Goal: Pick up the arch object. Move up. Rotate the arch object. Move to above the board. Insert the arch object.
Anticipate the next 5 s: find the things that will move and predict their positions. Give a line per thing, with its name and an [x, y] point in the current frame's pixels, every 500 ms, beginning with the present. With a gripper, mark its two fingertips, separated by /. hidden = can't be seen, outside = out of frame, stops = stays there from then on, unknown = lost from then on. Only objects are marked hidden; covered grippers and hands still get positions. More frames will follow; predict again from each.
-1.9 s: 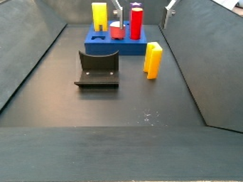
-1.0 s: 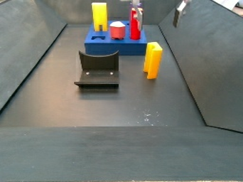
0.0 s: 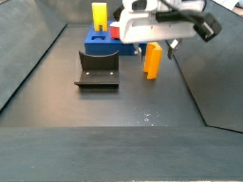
yellow-orange arch block: [153, 60] [151, 59] [151, 59] [153, 49] [157, 38] [164, 18] [169, 5] [170, 9] [167, 27] [162, 45] [160, 56]
gripper: [141, 61]/[167, 58] [147, 58]/[159, 57] [147, 58]/[159, 57] [148, 53]/[160, 52] [151, 37]/[164, 36] [160, 14]/[175, 14] outside [165, 0]/[181, 0] [161, 25]/[175, 25] [157, 44]/[170, 44] [155, 58]/[167, 58]

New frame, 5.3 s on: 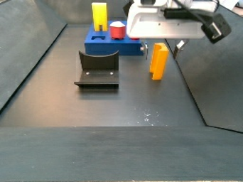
yellow-orange arch block: [159, 61] [159, 61] [159, 61] [159, 61] [159, 61] [159, 61] [159, 61] [159, 61] [159, 59] [159, 49] [162, 30]
gripper: [146, 58]/[173, 58] [149, 41]/[178, 41] [150, 36]/[180, 40] [151, 34]/[179, 42] [154, 33]/[177, 44] [158, 32]/[173, 45] [161, 32]/[169, 45] [159, 44]/[166, 58] [159, 56]/[162, 63] [159, 45]/[164, 51] [162, 25]/[167, 30]

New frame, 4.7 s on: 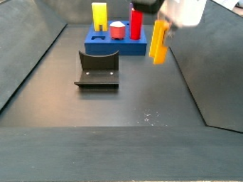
yellow-orange arch block: [160, 42] [163, 22] [166, 3] hidden hidden hidden hidden hidden hidden hidden hidden
gripper: [160, 37]/[165, 43] [163, 15]/[169, 20] outside outside outside outside outside outside outside outside outside

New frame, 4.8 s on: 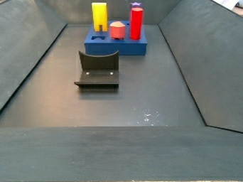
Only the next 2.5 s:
gripper: outside outside [95, 8]/[106, 9] [90, 19]/[100, 19] [88, 23]/[98, 23] [92, 22]/[101, 22]

